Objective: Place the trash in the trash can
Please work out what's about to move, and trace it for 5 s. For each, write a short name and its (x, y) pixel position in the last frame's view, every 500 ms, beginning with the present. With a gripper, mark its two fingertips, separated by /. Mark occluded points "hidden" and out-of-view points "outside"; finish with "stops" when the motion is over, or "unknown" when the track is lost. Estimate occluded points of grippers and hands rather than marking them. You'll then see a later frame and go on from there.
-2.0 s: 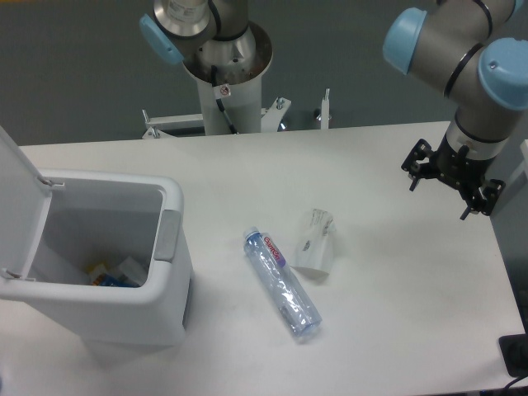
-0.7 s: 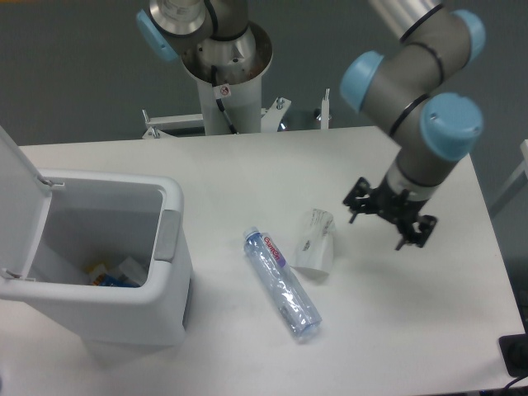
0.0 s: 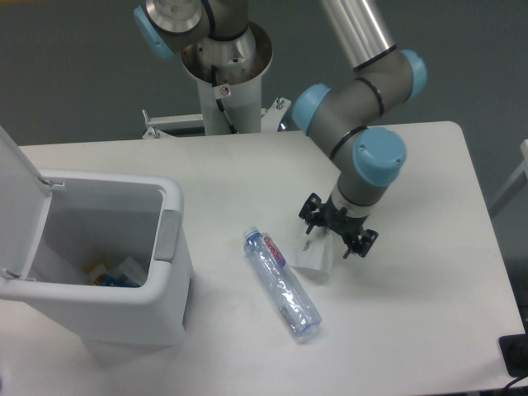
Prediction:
white plastic wrapper: (315, 243) (317, 246) (320, 254) (324, 261) (273, 259) (207, 254) (141, 249) (124, 257) (121, 267) (119, 278) (118, 278)
gripper: (349, 253)/(312, 229) (325, 245)/(323, 244) (343, 241)/(343, 241) (336, 259)/(336, 259) (306, 262)/(306, 262) (252, 258)/(252, 258) (157, 238)/(157, 238) (116, 249)/(113, 247) (127, 269)/(82, 240) (179, 282)/(126, 253) (322, 322)/(258, 303)

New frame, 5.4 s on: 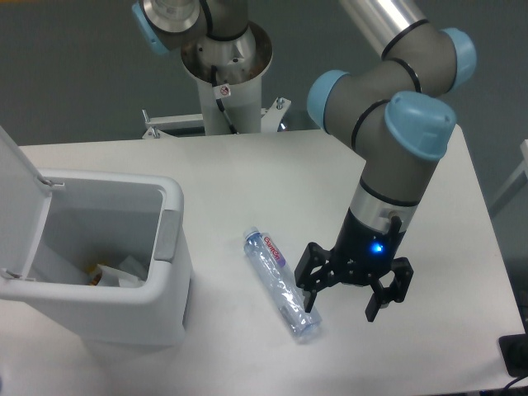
clear plastic bottle: (282, 285) (282, 285) (282, 285) (282, 285) (287, 283) (293, 282) (299, 289) (306, 295) (283, 300) (212, 262) (103, 239)
gripper: (366, 320)/(307, 310) (355, 302)/(304, 300) (330, 310)/(283, 311) (327, 313)/(281, 319) (317, 315)/(285, 320) (315, 316)/(287, 320) (324, 325)/(295, 329) (336, 332)/(302, 335) (318, 330)/(276, 324) (255, 279)/(204, 256) (106, 256)/(58, 227)

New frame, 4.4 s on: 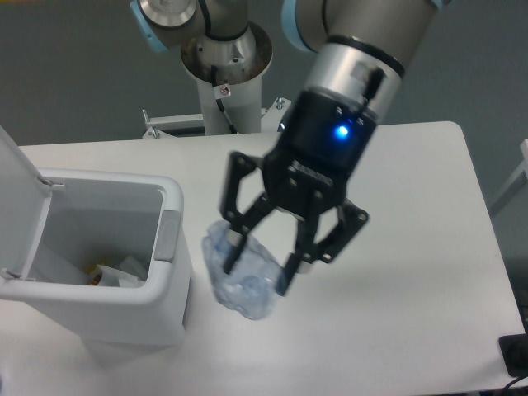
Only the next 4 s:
clear plastic bottle: (243, 270) (106, 234) (94, 256) (107, 268) (112, 271) stops
gripper: (281, 291)/(231, 270) (119, 250)/(71, 222) (93, 284)/(41, 255) (111, 290)/(42, 253) (244, 298)/(174, 275) (372, 292)/(310, 279) (412, 258)/(358, 243) (423, 249)/(375, 227) (436, 233)/(398, 203)

